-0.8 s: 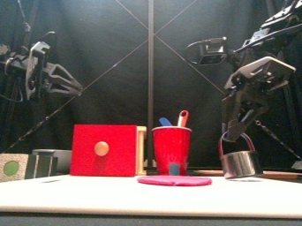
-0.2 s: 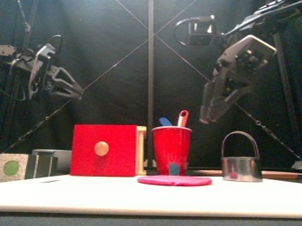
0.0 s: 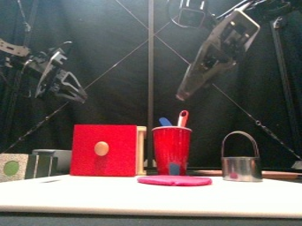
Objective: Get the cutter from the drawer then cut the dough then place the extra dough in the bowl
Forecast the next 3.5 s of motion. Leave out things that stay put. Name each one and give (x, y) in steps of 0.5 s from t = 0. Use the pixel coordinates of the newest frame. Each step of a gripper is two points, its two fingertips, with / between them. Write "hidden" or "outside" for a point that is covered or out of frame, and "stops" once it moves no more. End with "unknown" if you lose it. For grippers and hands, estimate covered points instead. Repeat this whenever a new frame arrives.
left gripper: (84, 102)/(87, 97) (107, 109)/(111, 105) (112, 118)/(118, 115) (116, 127)/(124, 125) (116, 133)/(126, 132) stops
right gripper: (183, 100)/(177, 97) (153, 101)/(149, 98) (135, 116)/(131, 113) (117, 131)/(112, 127) (100, 145)/(97, 141) (100, 152)/(95, 148) (102, 154)/(98, 150) (107, 154)/(104, 150)

